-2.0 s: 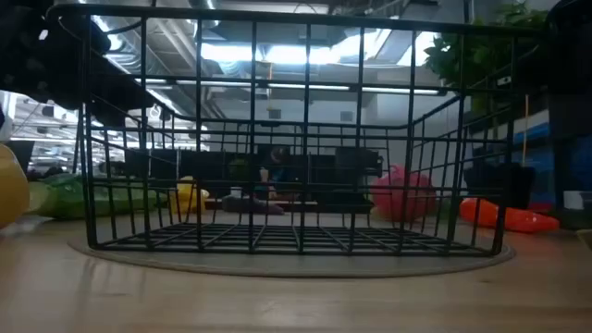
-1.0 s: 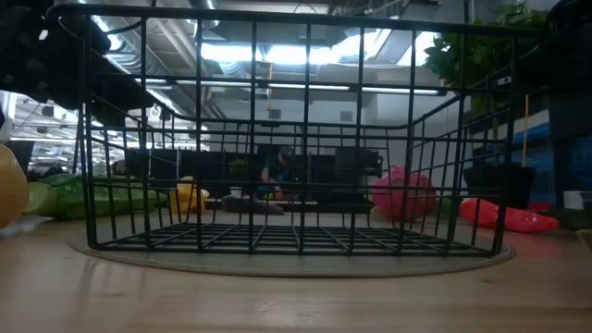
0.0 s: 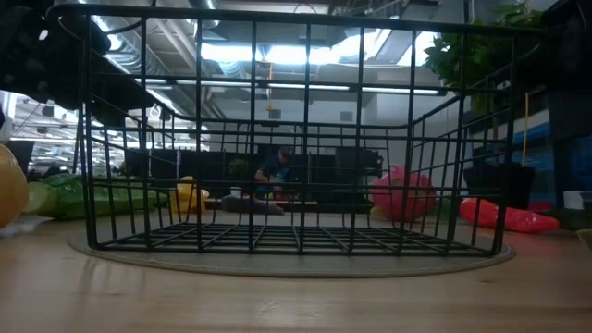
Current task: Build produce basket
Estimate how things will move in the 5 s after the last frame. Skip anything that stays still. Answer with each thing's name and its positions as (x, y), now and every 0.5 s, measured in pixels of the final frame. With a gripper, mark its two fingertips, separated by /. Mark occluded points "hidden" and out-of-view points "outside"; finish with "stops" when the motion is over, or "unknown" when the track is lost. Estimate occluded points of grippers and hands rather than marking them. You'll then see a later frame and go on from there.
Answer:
red carrot with green leaves: (500, 215) (500, 215) (500, 215) (500, 215) (500, 215) (500, 215) (500, 215) (496, 205) (490, 188) (483, 172) (433, 105)
robot's left gripper: (152, 99)/(136, 84) (152, 100)/(136, 84) (152, 99)/(136, 84) (154, 96)/(136, 86) (161, 52)/(147, 43) (165, 55)/(154, 50) stops
robot's right gripper: (494, 54)/(487, 58) (466, 72)/(464, 74) (463, 76)/(461, 78) (463, 78)/(461, 81) outside (460, 87)/(463, 90) (470, 163)/(476, 164) (464, 190)/(480, 191) (470, 228)/(497, 226) (469, 211)/(476, 210) (398, 97)/(402, 97)

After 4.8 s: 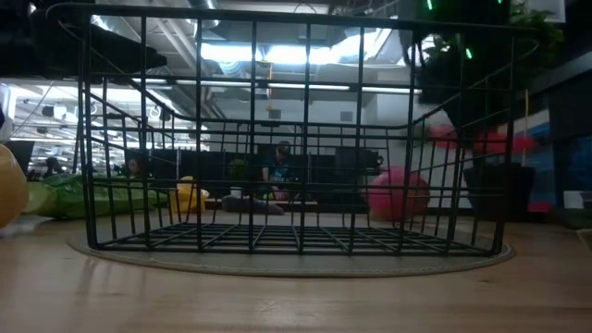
red carrot with green leaves: (470, 140) (377, 53) (298, 133) (273, 209) (278, 205) (274, 208) (274, 208) (274, 208) (274, 208) (274, 208) (287, 208)
green cucumber: (574, 218) (574, 218) (574, 218) (574, 218) (574, 218) (574, 218) (574, 218) (569, 213) (411, 91) (366, 128) (366, 180)
robot's right gripper: (453, 145)/(458, 143) (346, 32)/(343, 38) (320, 31)/(314, 50) (402, 79)/(405, 80) (526, 146)/(535, 137) outside outside (517, 218)/(521, 217) (383, 90)/(386, 89) (333, 27)/(330, 38) (337, 42)/(334, 58)

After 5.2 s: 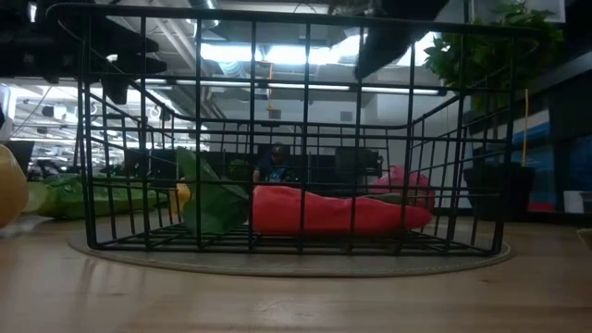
red carrot with green leaves: (296, 207) (296, 207) (296, 207) (296, 207) (296, 207) (296, 207) (296, 207) (296, 207) (292, 207) (281, 208) (271, 209)
yellow bell pepper: (187, 196) (187, 196) (187, 196) (187, 196) (184, 196) (175, 193) (187, 157) (230, 76) (245, 49) (216, 102) (187, 155)
robot's left gripper: (166, 60)/(158, 44) (178, 31)/(178, 11) (196, 104)/(208, 104) (195, 154)/(190, 160) (193, 182)/(184, 187) (185, 178)/(185, 180) (188, 152)/(188, 152) (230, 66)/(230, 66) (251, 8)/(249, 3) (255, 22)/(251, 15) (250, 66)/(250, 68)
robot's right gripper: (357, 77)/(361, 77) (404, 67)/(419, 62) (406, 81)/(422, 78) (408, 86)/(423, 84) stops

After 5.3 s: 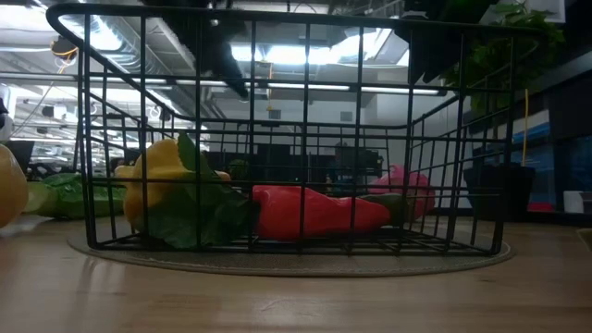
robot's left gripper: (249, 97)/(249, 98) (243, 161)/(242, 164) (253, 157)/(251, 164) (258, 159)/(260, 162) (240, 194)/(243, 197) (231, 171)/(232, 174) (204, 172)/(195, 174) (198, 198)/(187, 200) (191, 208)/(181, 210) (192, 209)/(185, 211) (193, 209)/(191, 211)

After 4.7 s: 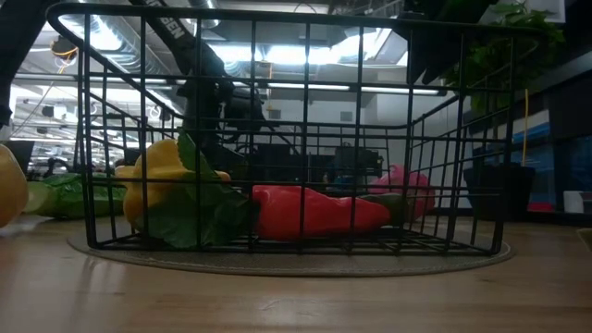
purple eggplant: hidden hidden hidden (220, 166) (232, 116) (245, 66) (247, 43) (260, 148) (326, 176) (333, 191) (333, 191)
robot's left gripper: (193, 209)/(188, 211) (193, 209)/(193, 211) (203, 199)/(204, 203) (223, 142)/(224, 145) (264, 66)/(268, 66) (284, 34)/(282, 27) (282, 24)/(279, 14) (282, 24)/(278, 13) (282, 25)/(279, 13) (281, 25)/(278, 14) (278, 30)/(275, 19)

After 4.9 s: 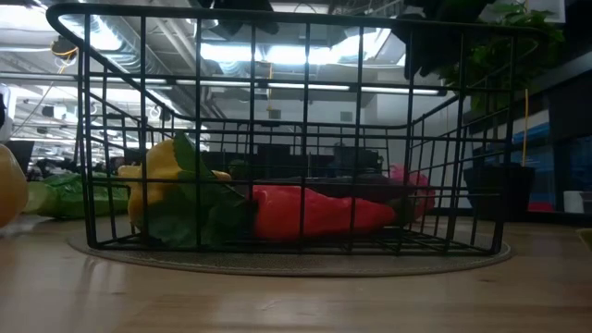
robot's left gripper: (278, 30)/(274, 19) (278, 30)/(274, 18) (232, 67)/(225, 57) (240, 61)/(232, 52) (246, 59)/(239, 51) (260, 48)/(254, 39) (262, 52)/(257, 44) stops
robot's right gripper: (404, 78)/(420, 75) (398, 77)/(415, 75) (391, 89)/(408, 86) (389, 94)/(405, 92) (422, 76)/(437, 76) (462, 91)/(473, 90) (588, 75)/outside outside outside outside outside

